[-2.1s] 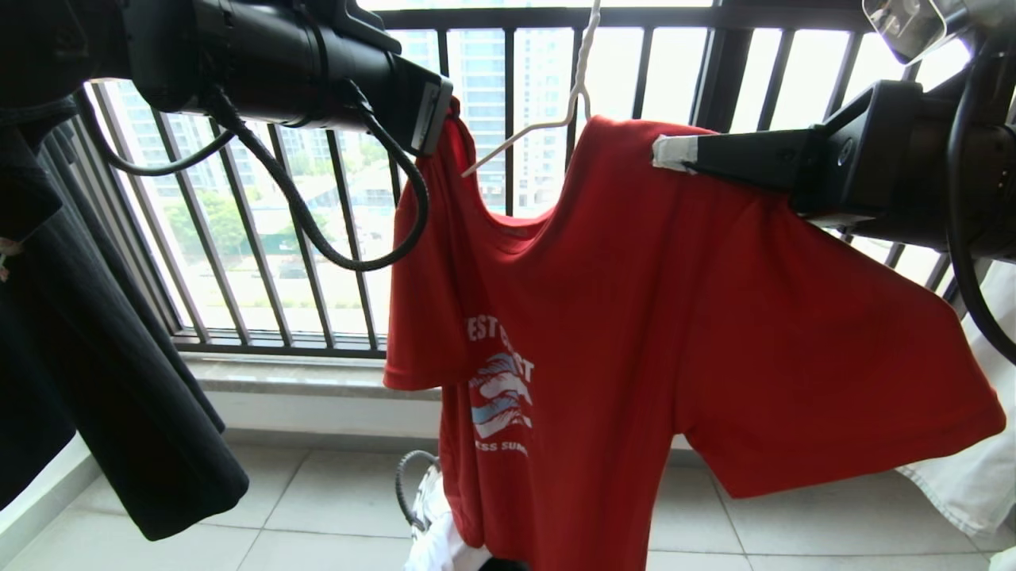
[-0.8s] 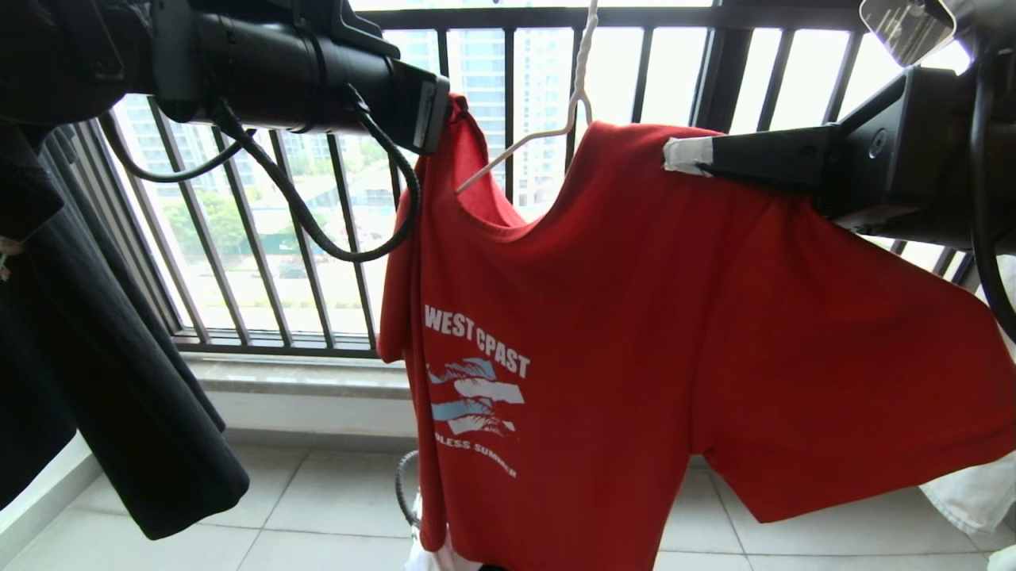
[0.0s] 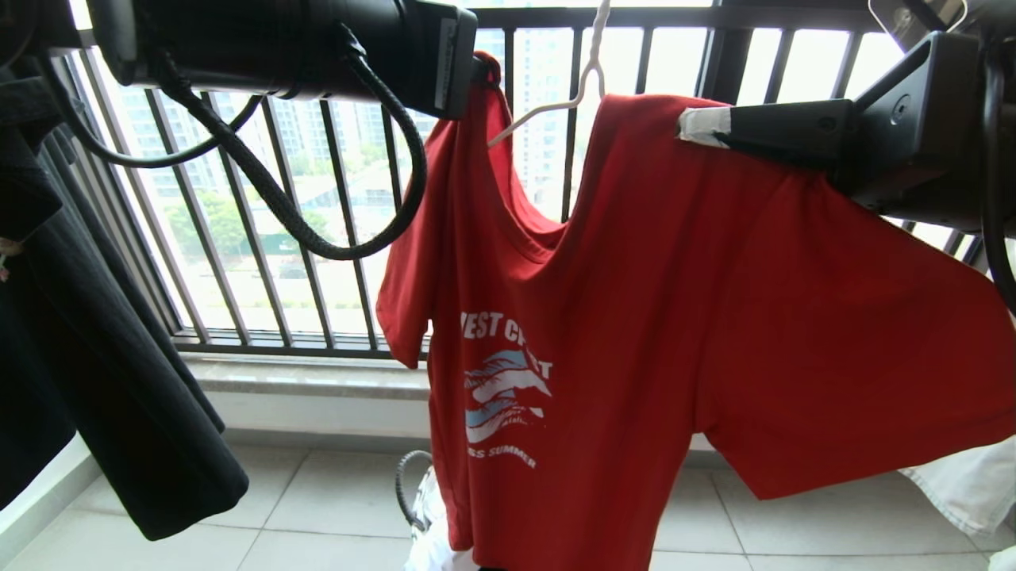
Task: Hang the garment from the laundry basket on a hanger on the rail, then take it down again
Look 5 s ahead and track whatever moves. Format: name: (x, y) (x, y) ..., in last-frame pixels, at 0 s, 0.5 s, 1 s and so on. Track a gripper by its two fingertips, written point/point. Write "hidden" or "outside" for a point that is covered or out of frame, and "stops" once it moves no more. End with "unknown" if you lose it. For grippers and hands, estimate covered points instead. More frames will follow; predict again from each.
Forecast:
red printed T-shirt: (659, 309) (657, 312) (657, 306) (657, 305) (654, 306) (658, 313) (661, 317) (665, 317) (680, 317) (704, 318) (737, 321)
white wire hanger: (608, 127) (605, 130) (606, 127) (606, 130) (605, 131) (605, 136) (606, 140) (609, 140) (624, 142) (656, 141) (706, 136)
robot's left gripper: (485, 66)/(488, 67) (521, 68)/(525, 68) (540, 56)/(544, 57) (589, 51)/(593, 52) (595, 45)/(620, 49) (544, 100)/(637, 126) (504, 146)/(626, 191) (491, 130)/(588, 154) (389, 190)/(393, 190) (349, 167)/(353, 167) (372, 181)/(375, 181)
robot's right gripper: (684, 124)/(682, 127) (681, 125)/(680, 128) (681, 117)/(679, 120) (674, 122)/(673, 126) (675, 117)/(674, 121) (675, 117)/(675, 121) (677, 114)/(676, 118) (680, 112)/(679, 116) (679, 117)/(679, 121) (735, 128)/(735, 131) (803, 121)/(803, 123)

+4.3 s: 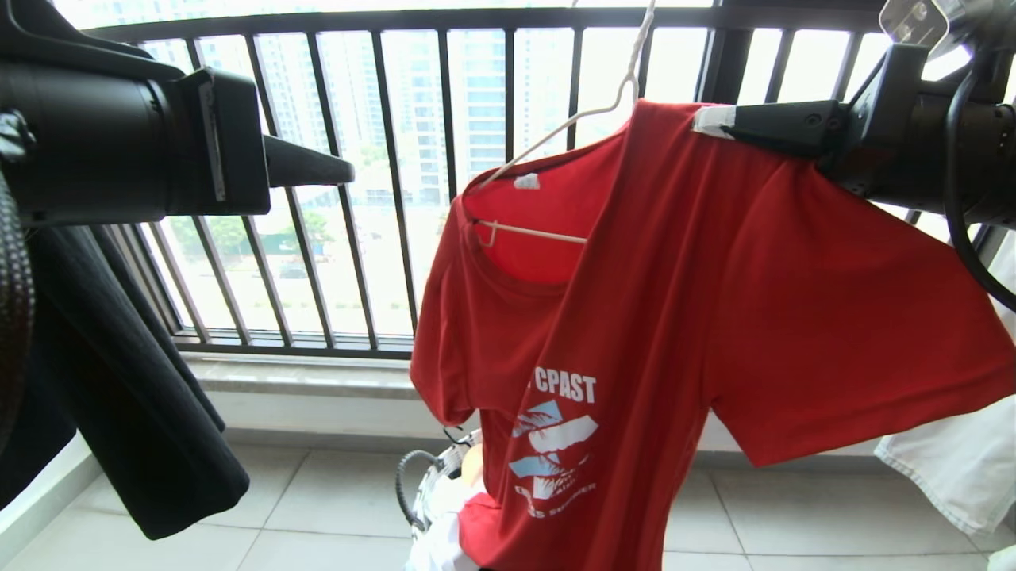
red printed T-shirt: (689, 317) (721, 320) (754, 323) (785, 325) (794, 325) (804, 338) (821, 359) (832, 374) (838, 382) stops
white wire hanger: (632, 143) (683, 138) (734, 134) (782, 130) (801, 130) (831, 135) (870, 148) (890, 159) (900, 166) (906, 167) (910, 164)
robot's left gripper: (350, 168)/(353, 168) (366, 174)/(370, 173) (358, 171)/(361, 171) (348, 162)/(351, 161) (345, 159)/(348, 159) (343, 156)/(346, 156) (340, 153)/(343, 152) (332, 147)/(335, 147) (323, 138)/(326, 137) stops
robot's right gripper: (702, 120)/(702, 123) (775, 122)/(774, 125) (829, 125)/(829, 127) (877, 113)/(876, 116) (914, 102)/(913, 105) (956, 103)/(954, 107) outside outside outside outside outside

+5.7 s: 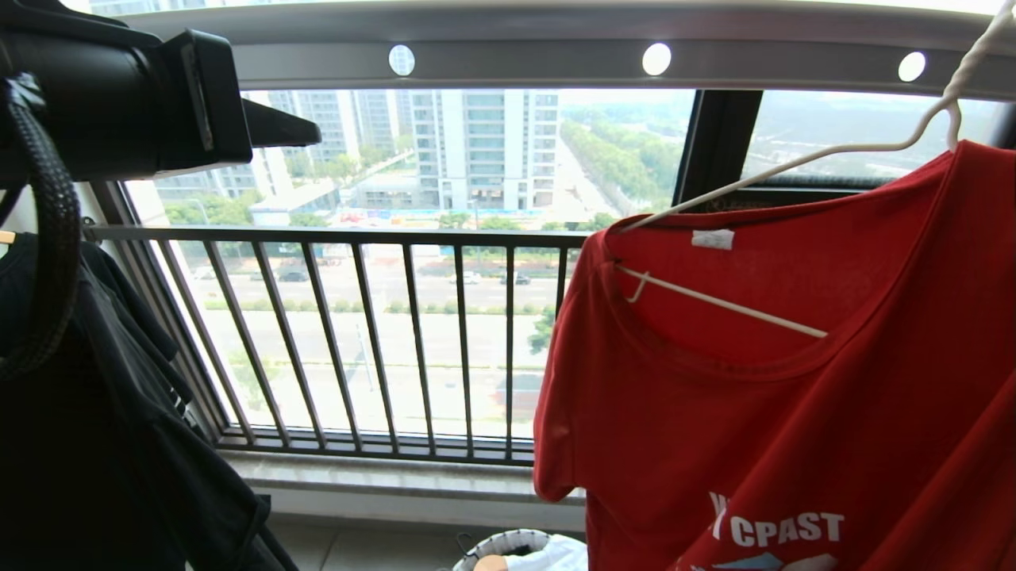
red printed T-shirt: (841, 416) (812, 420) (777, 414) (742, 407) (730, 390) (742, 374) (737, 377) (725, 393) (701, 399) (685, 406) (683, 409)
white wire hanger: (895, 209) (848, 227) (781, 224) (713, 220) (681, 216) (700, 198) (692, 203) (664, 223) (649, 230) stops
robot's left gripper: (316, 131)/(319, 131) (313, 130)/(317, 130) (298, 121)/(302, 120) (289, 121)/(292, 120) (290, 123)/(294, 122) (292, 122)/(295, 122) (291, 121)/(294, 121) (289, 120)/(292, 119) (284, 117)/(287, 116) stops
robot's right gripper: outside outside (928, 235)/(924, 236) (826, 210)/(824, 211) (771, 198)/(771, 200) (782, 185)/(783, 187) (770, 188)/(771, 190) (740, 213)/(741, 214) (702, 226)/(703, 227) (705, 220)/(722, 230) (753, 215)/(784, 224)

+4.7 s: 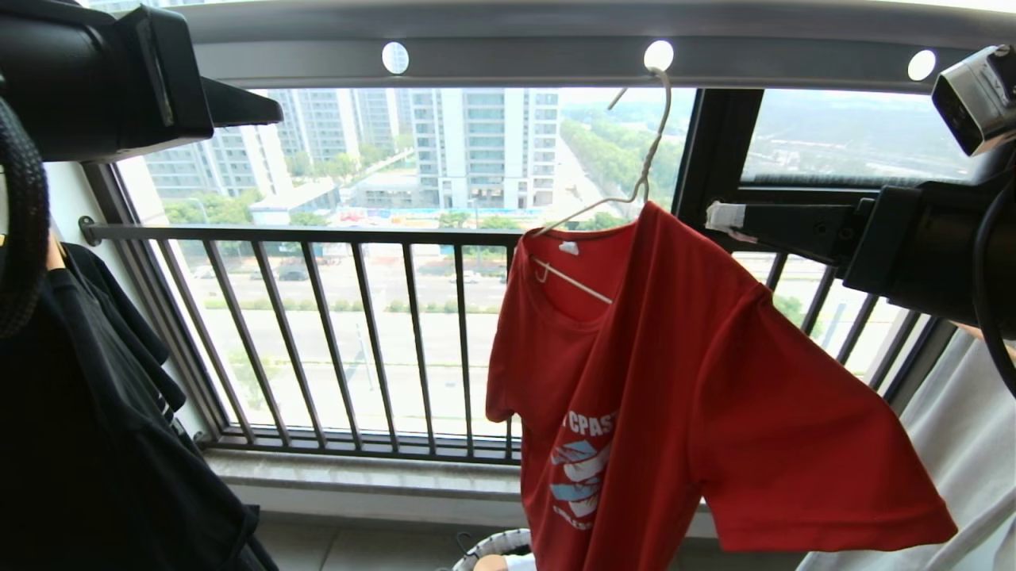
red printed T-shirt: (683, 409) (683, 409) (686, 406) (679, 406) (678, 410) (682, 416) (673, 414) (662, 412) stops
robot's left gripper: (279, 112)/(282, 111) (280, 111)/(283, 110) (291, 109)/(295, 108) (298, 113)/(301, 113) stops
robot's right gripper: (716, 212)/(737, 225) (776, 213)/(801, 218) (832, 194)/(832, 194) (796, 181)/(797, 182) (852, 314)/(853, 313) (939, 429)/(951, 394) (894, 517)/(896, 424) (802, 515)/(823, 415) (758, 528)/(797, 426) (741, 491)/(784, 417) (768, 469)/(769, 466)

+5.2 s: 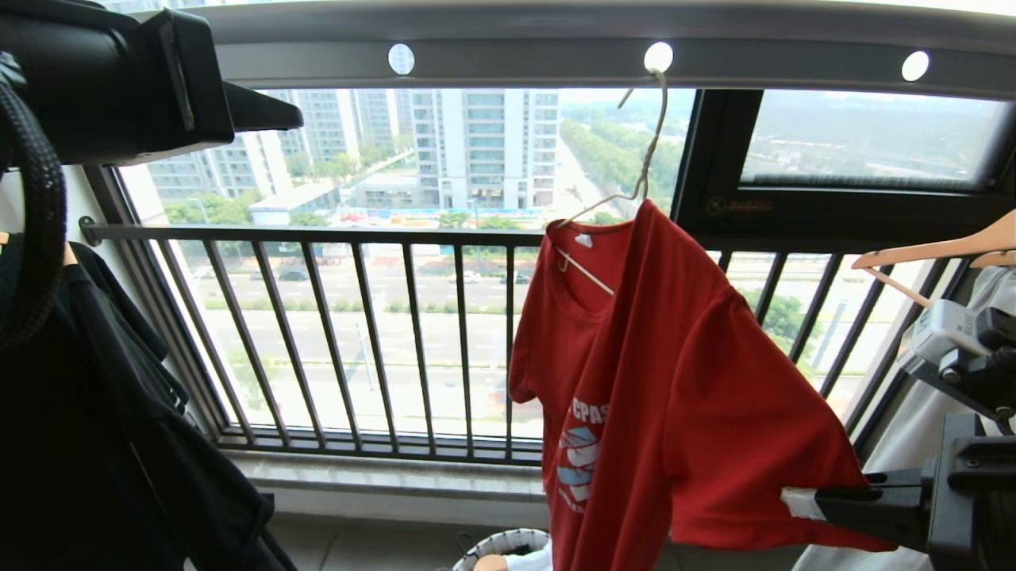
red printed T-shirt: (667, 408) (674, 417) (684, 426) (719, 430) (700, 422) (641, 399) (636, 396) (679, 423) (685, 430) (664, 428) (686, 426)
white wire hanger: (645, 232) (654, 238) (664, 243) (677, 245) (659, 239) (621, 225) (618, 223) (649, 238) (669, 245) (664, 241) (666, 233)
robot's left gripper: (298, 116)/(302, 116) (299, 117)/(303, 116) (300, 118)/(303, 117) (302, 120)/(305, 119) (316, 131)/(319, 130) (345, 151)/(349, 151) (345, 150)/(348, 150) (342, 147)/(346, 147) (334, 142)/(338, 141) stops
robot's right gripper: (785, 490)/(786, 488) (825, 564)/(826, 561) outside outside/(842, 543) (891, 528)/(929, 453) (995, 392)/outside (852, 230)/(855, 228) (652, 181)/(713, 165) (602, 179)/(684, 162) (613, 175)/(701, 160) (631, 177)/(673, 169)

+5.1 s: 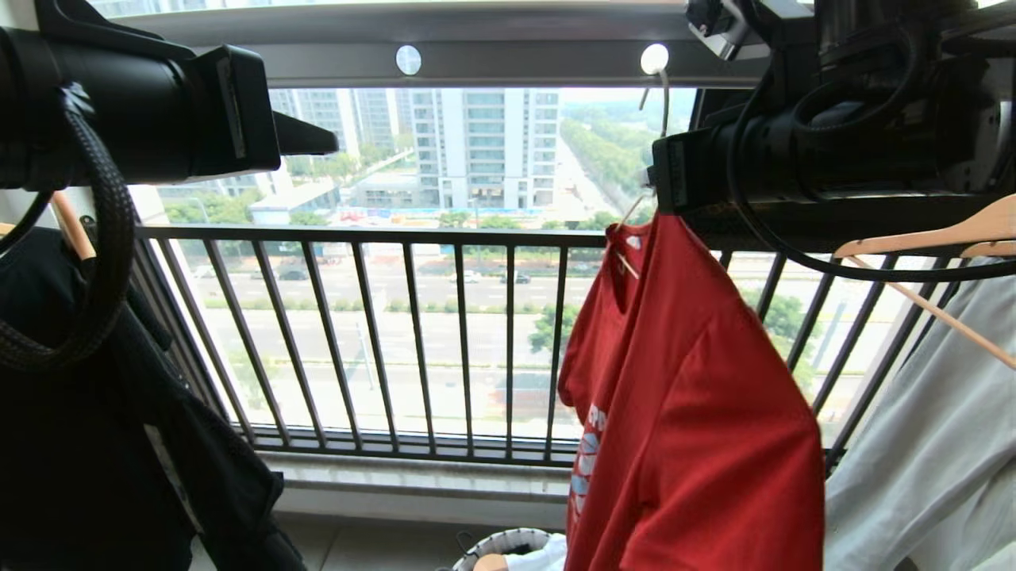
red printed T-shirt: (692, 425) (691, 418) (691, 409) (696, 408) (701, 407) (706, 409) (707, 410) (712, 411) (717, 412) (710, 413) (686, 415)
robot's left gripper: (333, 140)/(336, 140) (350, 160)/(353, 160) (449, 245)/(452, 245) (485, 251)/(519, 246) (512, 252)/(560, 252) (516, 242)/(569, 245) (512, 241)/(568, 244) (504, 242)/(562, 245) (515, 241)/(548, 243) (530, 235)/(532, 235) (558, 206)/(560, 206)
robot's right gripper: (646, 176)/(656, 174) (637, 169)/(640, 169) (634, 166)/(638, 165) (638, 160)/(641, 159) (643, 156)/(646, 155) (642, 160)/(645, 159) (642, 165)/(645, 164) (639, 164)/(642, 163) (640, 162)/(643, 162) (639, 164)/(643, 164) (631, 174)/(635, 173)

